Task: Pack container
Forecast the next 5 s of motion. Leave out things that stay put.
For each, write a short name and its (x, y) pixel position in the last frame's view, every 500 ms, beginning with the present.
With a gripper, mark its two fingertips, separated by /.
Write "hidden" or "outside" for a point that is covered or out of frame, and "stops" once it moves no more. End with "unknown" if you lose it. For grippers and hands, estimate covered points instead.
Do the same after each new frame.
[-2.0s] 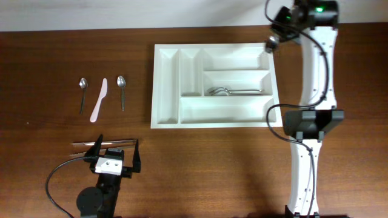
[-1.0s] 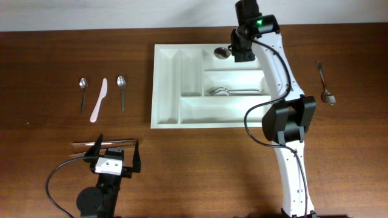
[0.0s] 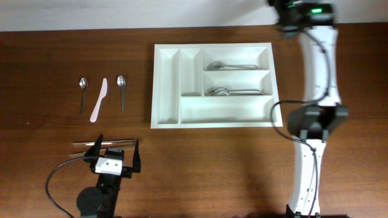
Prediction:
large metal spoon: hidden (326, 84) (326, 84) (326, 84) (326, 83) (326, 76) (318, 44) (281, 31) (247, 46) (245, 54) (239, 59)
robot's right gripper: (270, 3)/(282, 25) (324, 49)/(348, 58) (314, 82)/(338, 86) (313, 84)/(336, 85) (320, 85)/(328, 85) (324, 85)/(324, 85) (319, 41)/(319, 41) (263, 27)/(263, 27) (241, 47)/(241, 47) (238, 52)/(238, 52) (238, 50)/(238, 53)

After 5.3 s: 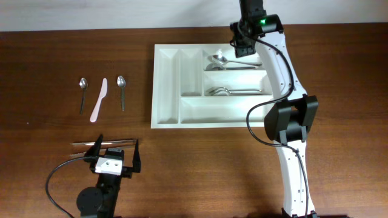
robot's left gripper: (102, 136)/(136, 141) (102, 136)/(136, 141) (102, 136)/(136, 141) (102, 136)/(136, 141) (102, 136)/(136, 141) (100, 136)/(133, 140) (88, 135)/(124, 135) (73, 129)/(109, 130) (99, 149)/(120, 127) (88, 168)/(92, 137) (83, 159)/(85, 128)
robot's right gripper: (235, 29)/(240, 50) (301, 10)/(321, 30) (324, 43)/(355, 52) (310, 80)/(339, 85) (311, 93)/(340, 97) (311, 89)/(341, 93) stops

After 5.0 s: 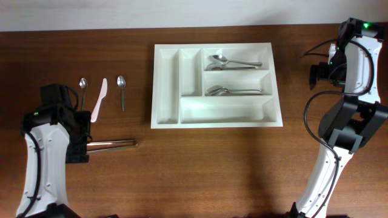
metal tongs: (104, 146) (104, 146) (104, 146) (104, 146) (104, 146) (104, 146) (104, 146) (104, 146) (106, 140) (120, 110) (147, 84)
robot's left gripper: (83, 159)/(85, 128) (95, 163)/(99, 136) (97, 164)/(101, 138) (95, 159)/(98, 133) (98, 160)/(100, 135) (98, 160)/(101, 135) (99, 162)/(102, 136) (99, 155)/(101, 144) (102, 142)/(102, 141) (114, 103)/(114, 102) (144, 75)/(146, 73)

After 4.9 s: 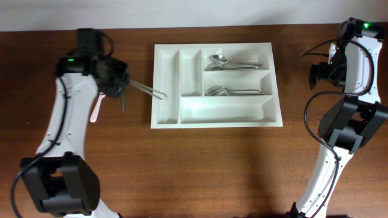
metal tongs: (130, 84) (184, 87) (217, 93) hidden hidden hidden hidden (218, 116) stops
robot's left gripper: (129, 80)/(130, 79) (191, 79)/(193, 79) (218, 86)/(219, 88) (231, 96)/(231, 98) (228, 107)/(228, 109) (226, 112)/(226, 114) (224, 108)/(225, 120) (232, 76)/(236, 95) (145, 44)/(171, 63) (91, 64)/(122, 66) (90, 81)/(118, 79)

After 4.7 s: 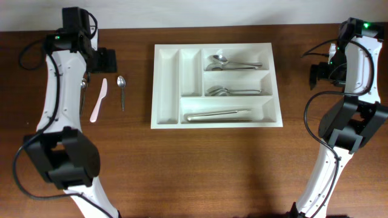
robot's left gripper: (81, 69)/(112, 67) (94, 83)/(122, 83) (108, 92)/(134, 92) (115, 87)/(140, 87) (112, 83)/(138, 84) (87, 88)/(114, 85) (77, 87)/(104, 86) (72, 87)/(99, 87) (74, 90)/(100, 90) (72, 90)/(98, 89) (71, 89)/(97, 89)

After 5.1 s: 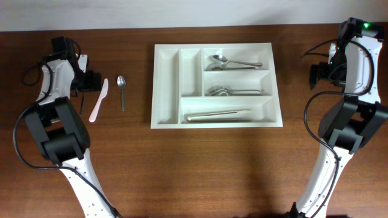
robot's left gripper: (71, 89)/(97, 88) (74, 87)/(93, 86) (77, 85)/(90, 85) (79, 84)/(90, 84) (81, 84)/(92, 83) (82, 84)/(91, 83) (84, 84)/(91, 83) (84, 84)/(91, 83) (85, 86)/(91, 85) (85, 87)/(91, 86) (82, 87)/(92, 86)

